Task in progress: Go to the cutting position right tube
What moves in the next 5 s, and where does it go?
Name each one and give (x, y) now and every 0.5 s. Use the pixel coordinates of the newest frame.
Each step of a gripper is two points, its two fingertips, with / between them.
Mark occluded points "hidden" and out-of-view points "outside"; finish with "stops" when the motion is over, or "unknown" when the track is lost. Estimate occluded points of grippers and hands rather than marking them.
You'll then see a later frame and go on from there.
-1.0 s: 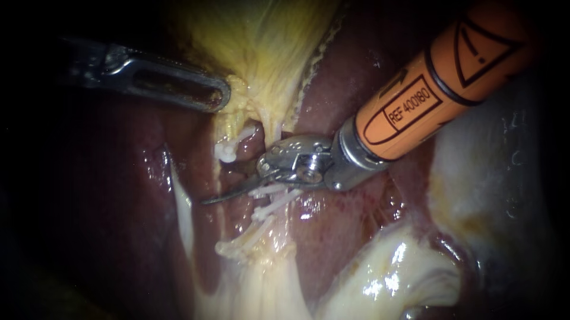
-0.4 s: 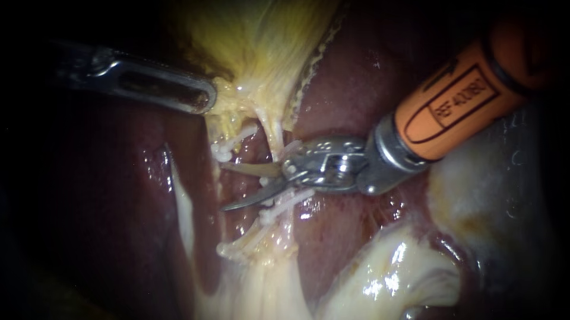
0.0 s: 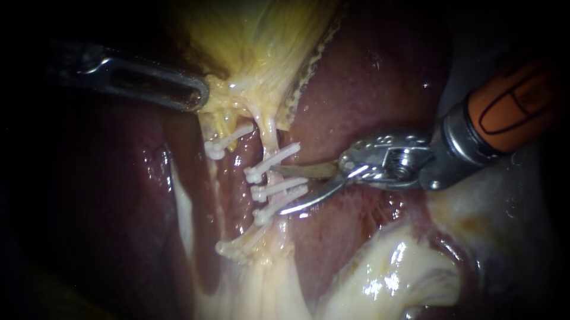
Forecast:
pale tube with three white clips: (275, 180) (274, 180) (271, 180) (260, 181) (248, 181) (256, 180) (271, 179) (266, 180) (261, 180) (256, 180) (253, 180)
right gripper: (271, 169)/(276, 213) (280, 170)/(291, 210) (279, 159)/(281, 189) (262, 163)/(252, 195) (244, 164)/(226, 196) (254, 161)/(236, 189) (270, 156)/(254, 179) (243, 165)/(226, 193) (223, 165)/(216, 196) (204, 163)/(210, 197) (190, 162)/(206, 198)

